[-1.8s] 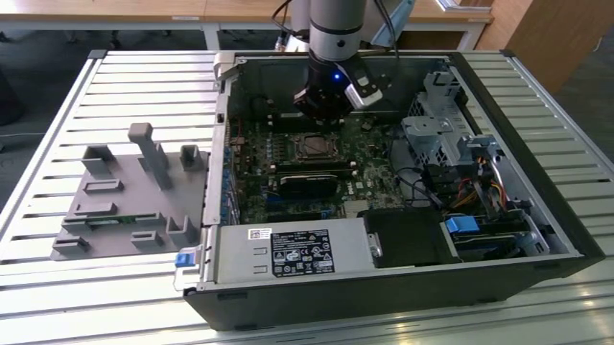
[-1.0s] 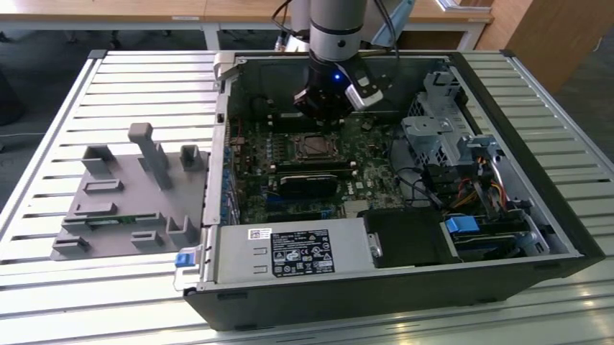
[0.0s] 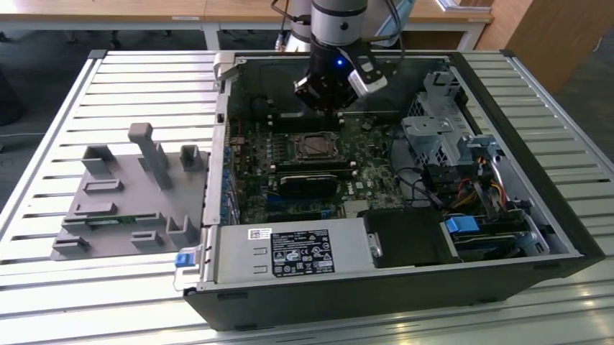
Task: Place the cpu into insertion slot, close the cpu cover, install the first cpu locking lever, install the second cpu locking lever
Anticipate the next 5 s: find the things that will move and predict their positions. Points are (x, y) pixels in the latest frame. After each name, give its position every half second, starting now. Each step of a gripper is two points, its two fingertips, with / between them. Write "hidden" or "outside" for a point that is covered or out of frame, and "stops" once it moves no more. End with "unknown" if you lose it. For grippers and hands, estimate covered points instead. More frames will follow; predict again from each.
gripper: (330, 136)/(330, 136) (331, 139)/(331, 139) (333, 145)/(333, 145) (335, 152)/(335, 152) (335, 155)/(334, 156) (336, 160)/(335, 160) (335, 164)/(335, 164) (327, 165)/(326, 165) (320, 166)/(320, 166) (317, 169)/(317, 169) (317, 171)/(316, 171)

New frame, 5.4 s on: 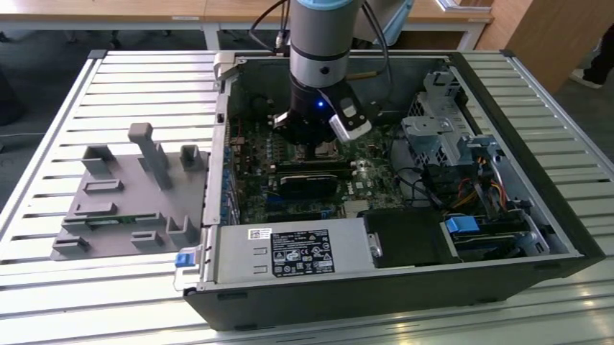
gripper: (316, 171)/(316, 172) (314, 173)/(314, 173) (312, 172)/(311, 172) (310, 174)/(310, 174) (310, 176)/(309, 176) (308, 177)/(308, 177) (305, 178)/(304, 178) stops

